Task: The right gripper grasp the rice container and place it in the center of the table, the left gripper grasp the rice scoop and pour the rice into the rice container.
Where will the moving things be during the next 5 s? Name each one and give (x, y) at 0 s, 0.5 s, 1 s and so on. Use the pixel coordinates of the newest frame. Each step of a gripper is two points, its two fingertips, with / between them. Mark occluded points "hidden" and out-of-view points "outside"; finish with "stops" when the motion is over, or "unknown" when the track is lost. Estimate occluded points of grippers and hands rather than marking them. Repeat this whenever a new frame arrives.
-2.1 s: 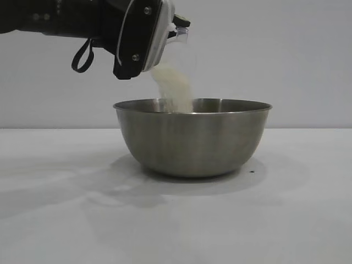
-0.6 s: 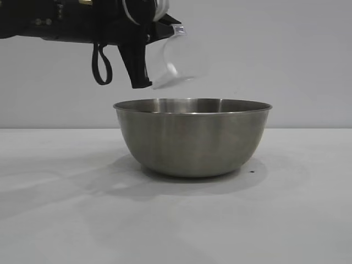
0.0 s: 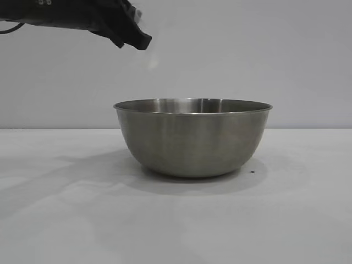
clear plastic scoop cup: (152, 46) (108, 41) (86, 57) (75, 79) (66, 103) (65, 127) (65, 139) (69, 142) (73, 145) (72, 139) (73, 143)
black gripper: (147, 42)/(137, 36) (114, 28)/(104, 27) (92, 38)/(82, 39) (80, 55)/(71, 56) (71, 75)/(61, 76) (70, 99)/(60, 100) (70, 111)/(61, 112) (75, 113)/(66, 114) (81, 116)/(72, 117) (79, 112)/(70, 113) (80, 119)/(71, 120)

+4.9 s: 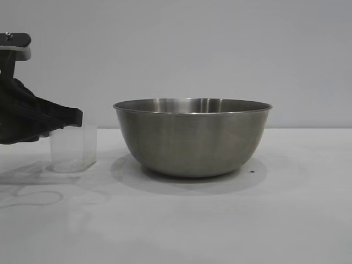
black gripper: (80, 118)/(70, 119) (81, 122)/(71, 123) (72, 121)/(59, 127) (64, 121)/(47, 131) (48, 104)/(31, 119) (38, 52)/(21, 69) (21, 32)/(9, 51) (1, 32)/(0, 40) outside outside (3, 28)/(0, 35)

